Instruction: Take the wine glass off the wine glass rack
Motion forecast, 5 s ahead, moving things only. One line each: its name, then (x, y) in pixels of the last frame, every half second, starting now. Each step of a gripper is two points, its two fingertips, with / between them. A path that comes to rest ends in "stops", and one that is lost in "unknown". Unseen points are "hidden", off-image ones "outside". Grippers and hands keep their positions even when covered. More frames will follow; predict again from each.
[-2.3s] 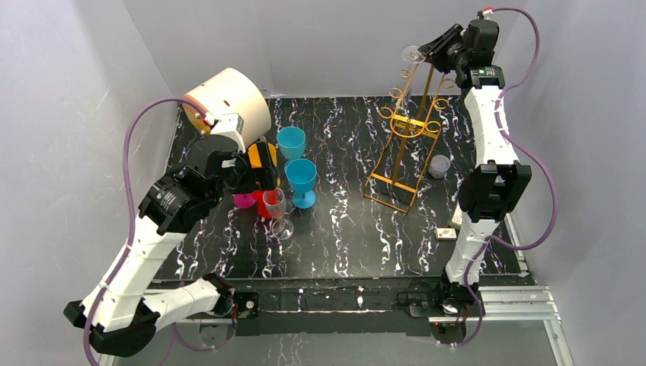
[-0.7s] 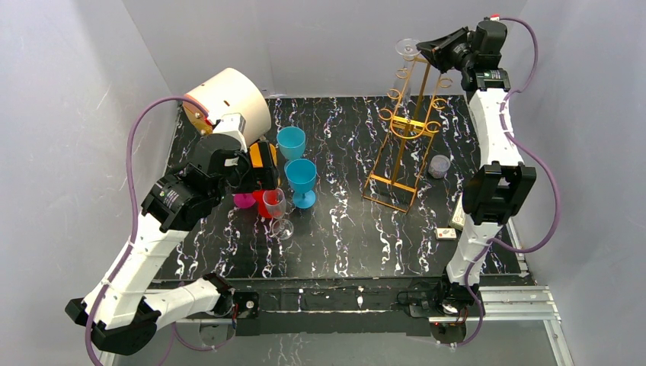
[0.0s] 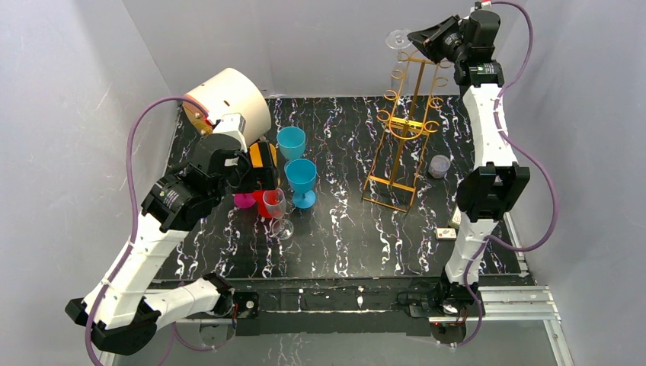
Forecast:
clear wine glass: (397, 69) (389, 77) (380, 78) (366, 83) (347, 102) (336, 159) (343, 187) (344, 189) (344, 189) (345, 185) (346, 183)
robot's left gripper: (242, 174)/(278, 171) (242, 174)/(278, 171) (243, 174)/(279, 172) (246, 173)/(281, 171) (247, 171)/(281, 167) (264, 165)/(294, 163) (318, 181)/(333, 183) (335, 188)/(338, 189) (338, 189)/(339, 189) stops
robot's right gripper: (410, 36)/(410, 36) (401, 46)/(401, 46) (391, 46)/(391, 46) (375, 53)/(375, 53) (350, 77)/(350, 77) (338, 147)/(338, 147) (348, 170)/(348, 170) (346, 172)/(346, 172) (348, 176)/(348, 176) (349, 193)/(351, 192) (345, 191)/(346, 191)

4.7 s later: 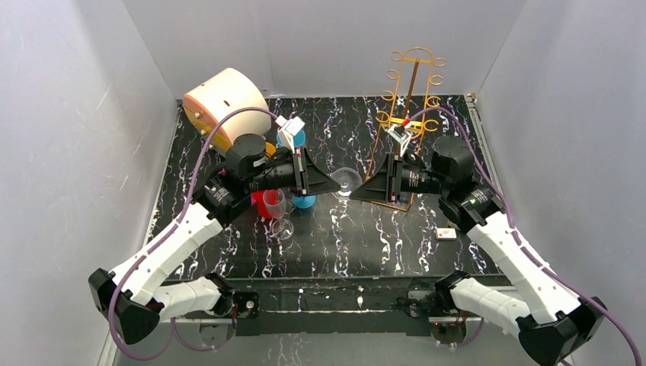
robot's left gripper: (340, 186)/(341, 186) (342, 186)/(343, 187) (342, 187)/(343, 187) (322, 180)/(342, 182) (285, 153)/(316, 151) (290, 137)/(315, 131) (312, 148)/(327, 143) (320, 160)/(328, 159) (328, 179)/(333, 181) (325, 176)/(330, 179) (324, 178)/(326, 178)
robot's right gripper: (349, 194)/(351, 193) (345, 191)/(346, 191) (345, 191)/(345, 191) (350, 204)/(350, 204) (360, 234)/(360, 234) (365, 229)/(365, 229) (364, 224)/(364, 224) stops

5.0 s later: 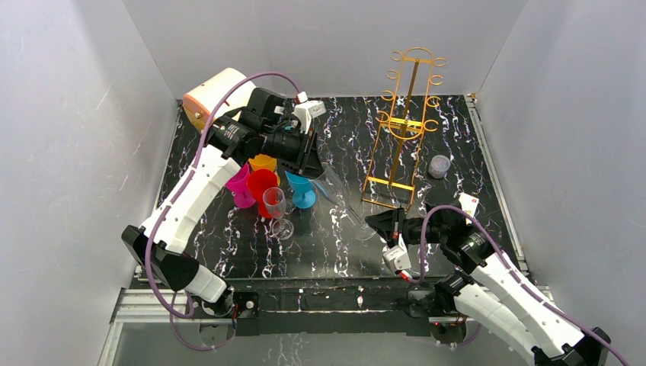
clear wine glass: (336, 187) (336, 187) (334, 188) (333, 189) (323, 196) (319, 196) (323, 201) (323, 203) (318, 204) (313, 206) (311, 207)
robot's left gripper: (325, 177)/(327, 178) (323, 178)/(326, 178) (321, 178)/(323, 179) (320, 180)/(322, 181) (314, 190)/(317, 192) (305, 187)/(308, 189) (309, 197)/(312, 198) (307, 198)/(310, 199) (302, 199)/(306, 200) (300, 196)/(303, 197) (298, 195)/(302, 196)
robot's right gripper: (365, 220)/(365, 220) (365, 221)/(365, 219) (366, 223)/(362, 208) (370, 227)/(367, 201) (369, 224)/(380, 191) (383, 188)/(403, 185) (392, 198)/(411, 215) (403, 198)/(420, 217) stops

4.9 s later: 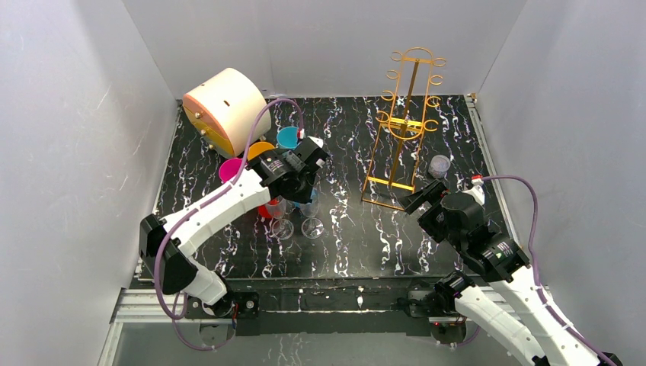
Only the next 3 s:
robot's left gripper: (299, 196)/(302, 197) (296, 195)/(305, 197) (300, 195)/(304, 196) (294, 190)/(311, 194) (266, 163)/(304, 166) (215, 129)/(254, 123) (203, 142)/(243, 133)
robot's right gripper: (400, 199)/(419, 218) (400, 200)/(419, 218) (399, 200)/(418, 219) (399, 196)/(420, 213) (416, 166)/(445, 172) (395, 85)/(433, 85) (445, 88)/(479, 98)

